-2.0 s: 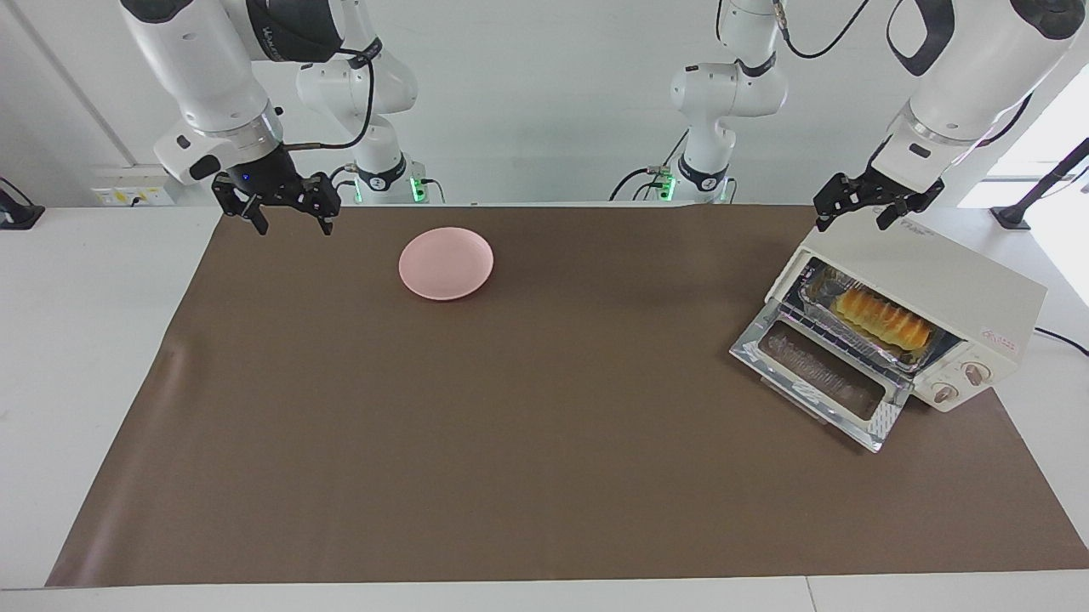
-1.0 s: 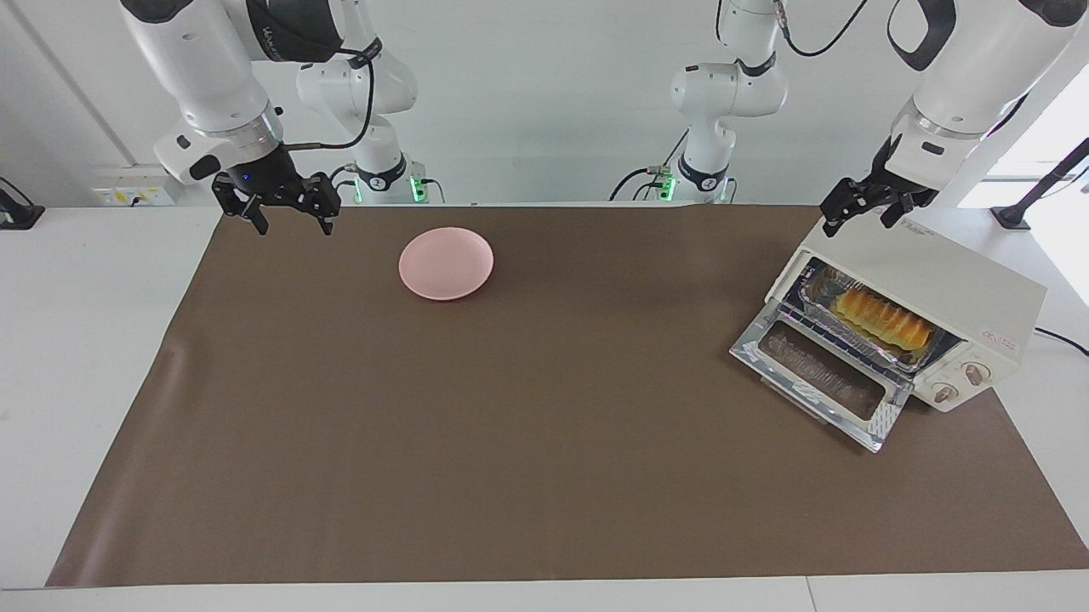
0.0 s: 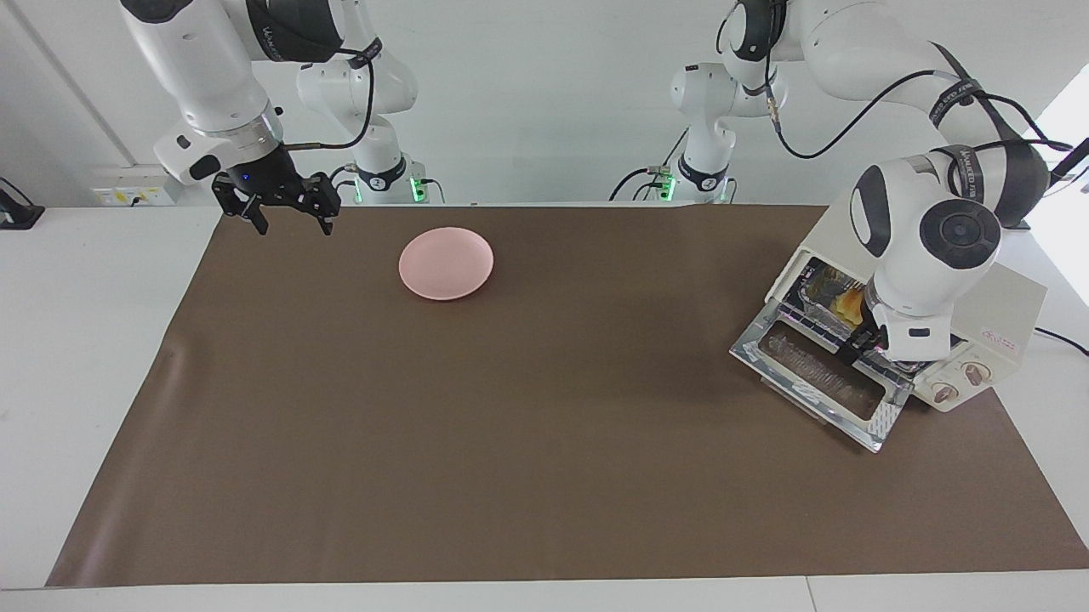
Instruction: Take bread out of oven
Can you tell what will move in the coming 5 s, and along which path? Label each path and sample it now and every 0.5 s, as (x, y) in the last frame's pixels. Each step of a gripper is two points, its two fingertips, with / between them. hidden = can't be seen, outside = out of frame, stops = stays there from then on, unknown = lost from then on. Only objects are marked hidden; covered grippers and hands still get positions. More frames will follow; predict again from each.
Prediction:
yellow ridged bread: (881, 318) (881, 318) (881, 318) (879, 326) (837, 360) (698, 361) (621, 351) (593, 355) (578, 360) stops
foil tray: (869, 318) (869, 318) (869, 318) (867, 325) (825, 357) (692, 352) (618, 340) (587, 344) (570, 348) stops
robot's left gripper: (852, 357)/(891, 320) (836, 362)/(868, 325) (823, 360)/(851, 323) (827, 349)/(834, 340) (785, 369)/(785, 368) (631, 346)/(632, 346) (559, 330)/(560, 330) (538, 337)/(544, 337) (538, 323)/(582, 319) (724, 281)/(769, 266) (818, 212)/(870, 200)
robot's right gripper: (266, 229)/(325, 230) (266, 229)/(325, 230) (266, 229)/(325, 230) (266, 229)/(325, 230) (266, 229)/(325, 230) (266, 229)/(325, 230) (266, 229)/(325, 230) (266, 229)/(325, 230) (266, 229)/(325, 230) (267, 229)/(326, 229) (307, 250)/(365, 242)

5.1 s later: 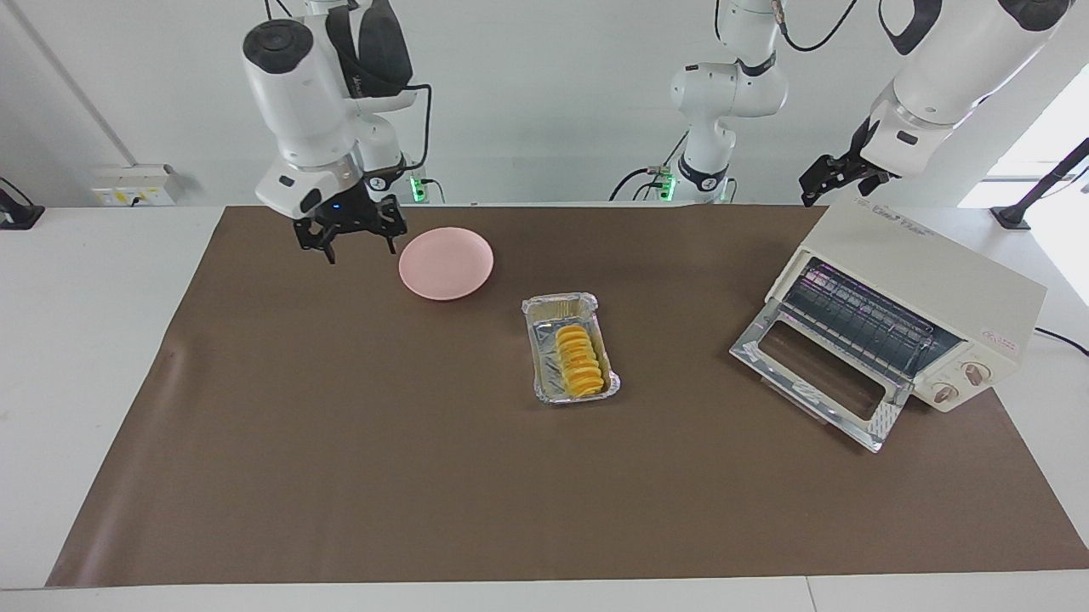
yellow ridged bread: (578, 360) (578, 360) (578, 360) (578, 360) (578, 360) (506, 381) (450, 395) stops
foil tray: (570, 348) (570, 348) (570, 348) (570, 348) (570, 348) (496, 369) (438, 383) stops
robot's right gripper: (337, 260)/(392, 251) (468, 306)/(516, 293) (493, 338)/(538, 330) (510, 341)/(538, 339) (527, 340)/(528, 340) (452, 362)/(453, 362) (405, 361)/(405, 361) (403, 352)/(433, 347) (422, 363)/(468, 356) (421, 372)/(464, 367) (431, 375)/(470, 371)

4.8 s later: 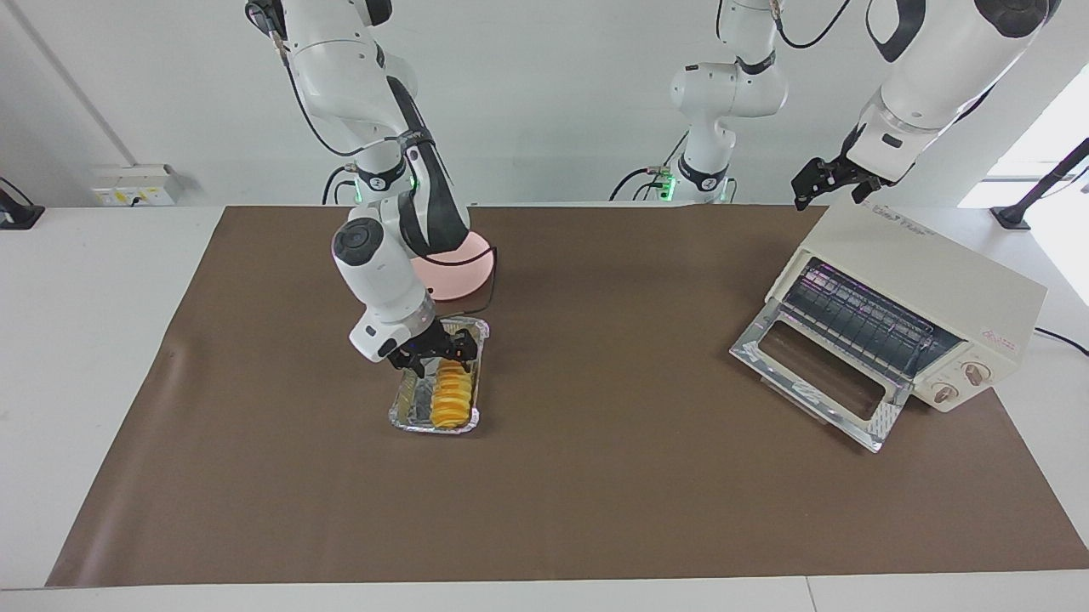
yellow ridged bread: (451, 389) (450, 388) (446, 369) (440, 310) (439, 269) (446, 270) stops
robot's right gripper: (426, 375)/(468, 371) (441, 376)/(461, 374) (444, 347)/(451, 346) (433, 259)/(438, 258) (438, 248)/(442, 248) (446, 254)/(450, 253) (442, 254)/(451, 253) (428, 247)/(469, 244) (387, 243)/(437, 238) (291, 251)/(352, 249) (258, 253)/(319, 254)

